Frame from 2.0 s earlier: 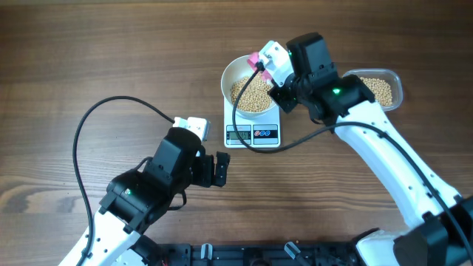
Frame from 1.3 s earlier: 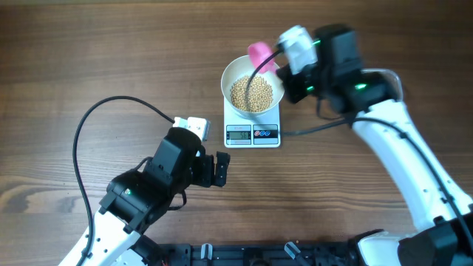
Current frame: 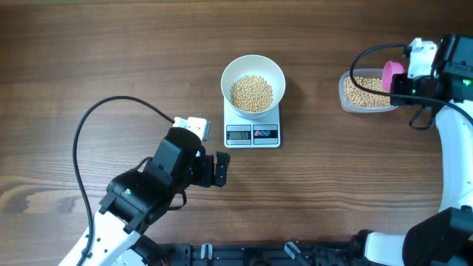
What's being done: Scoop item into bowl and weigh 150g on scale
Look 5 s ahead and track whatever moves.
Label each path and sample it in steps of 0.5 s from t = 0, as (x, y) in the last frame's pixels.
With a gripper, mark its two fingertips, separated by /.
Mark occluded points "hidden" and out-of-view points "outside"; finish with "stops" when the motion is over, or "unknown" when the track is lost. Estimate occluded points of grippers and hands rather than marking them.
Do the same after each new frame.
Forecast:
pink measuring scoop: (393, 77) (384, 83) (375, 89) (367, 92) (372, 95) (374, 88) (376, 80) (373, 72) (338, 66) (277, 71) (255, 77)
robot's right gripper: (399, 88)/(399, 88) (390, 97)/(391, 97) (377, 100)/(377, 100) (365, 106)/(366, 106) (375, 111)/(375, 111) (383, 105)/(384, 105) (392, 103)/(392, 103) (392, 94)/(392, 95) (356, 89)/(355, 89) (289, 86)/(289, 86) (280, 85)/(280, 85)

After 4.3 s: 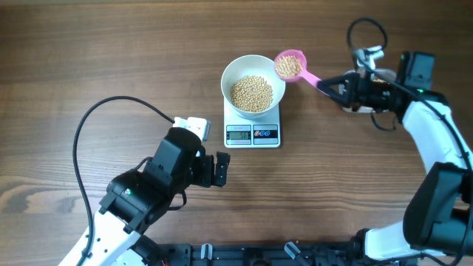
pink measuring scoop: (294, 68) (252, 76) (259, 78) (257, 75) (254, 71) (301, 44) (375, 57) (396, 84) (382, 93) (368, 90) (363, 90)
robot's right gripper: (316, 85)/(316, 85) (274, 90)/(275, 90) (275, 94)/(276, 94) (273, 97)/(273, 97) (272, 91)/(272, 91) (291, 69)/(291, 69) (395, 90)/(395, 90) (390, 110)/(390, 110) (383, 111)/(383, 111) (364, 102)/(364, 102) (365, 104)/(365, 104)

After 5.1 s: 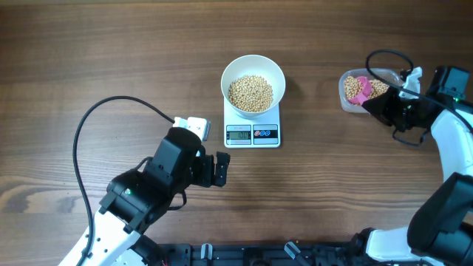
pink measuring scoop: (363, 91) (369, 91) (376, 89) (374, 82) (322, 76) (277, 70) (263, 80) (261, 79) (261, 74) (263, 64) (265, 55)
robot's right gripper: (364, 105)/(364, 105) (378, 103)/(378, 103) (390, 110)/(390, 110) (387, 106)/(387, 106) (338, 99)/(338, 99) (292, 90)/(292, 90) (280, 101)/(280, 101) (277, 99)/(278, 99) (277, 97)/(277, 97) (272, 100)/(272, 99) (285, 77)/(285, 77)

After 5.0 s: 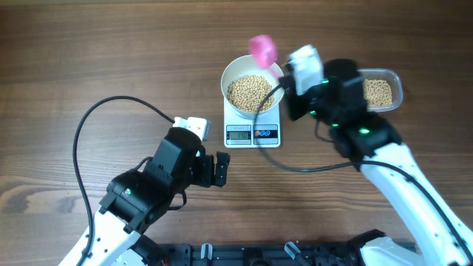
pink measuring scoop: (265, 55) (332, 62) (372, 61) (378, 57) (380, 57) (380, 65) (382, 88) (372, 93) (359, 92) (375, 91) (388, 85)
robot's right gripper: (285, 77)/(285, 77) (359, 96)/(359, 96) (378, 88)/(379, 88) (380, 87)/(381, 87) (384, 84)/(385, 84) (387, 92)/(387, 92) (388, 109)/(388, 109) (378, 111)/(378, 111) (367, 109)/(367, 109) (380, 108)/(381, 108) (398, 107)/(398, 108)

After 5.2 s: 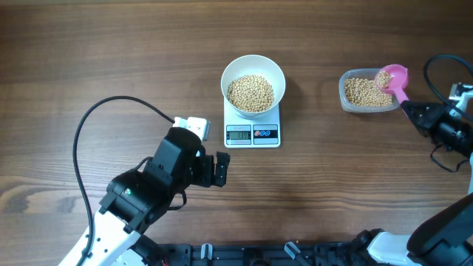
pink measuring scoop: (393, 82) (360, 66) (295, 54) (263, 67) (261, 75) (256, 79) (259, 78) (260, 77) stops
robot's right gripper: (403, 104)/(403, 104) (393, 95)/(393, 95) (309, 71)/(309, 71) (284, 84)/(285, 84) (275, 92)/(275, 92) (273, 97)/(273, 96) (276, 96)/(276, 96) stops

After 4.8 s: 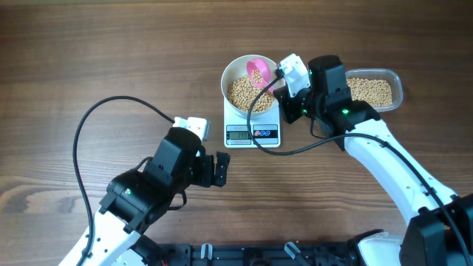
pink measuring scoop: (261, 75) (259, 74) (259, 75) (260, 77) (260, 77) (263, 64) (291, 32) (366, 39) (385, 70) (389, 90) (378, 93)
robot's right gripper: (276, 93)/(276, 92) (277, 92)/(277, 92) (277, 93)/(277, 93) (276, 96)/(276, 96) (276, 96)/(276, 96) (273, 90)/(273, 90) (306, 56)/(306, 56) (379, 68)/(379, 68) (392, 95)/(392, 95) (398, 104)/(398, 104) (383, 105)/(384, 106)

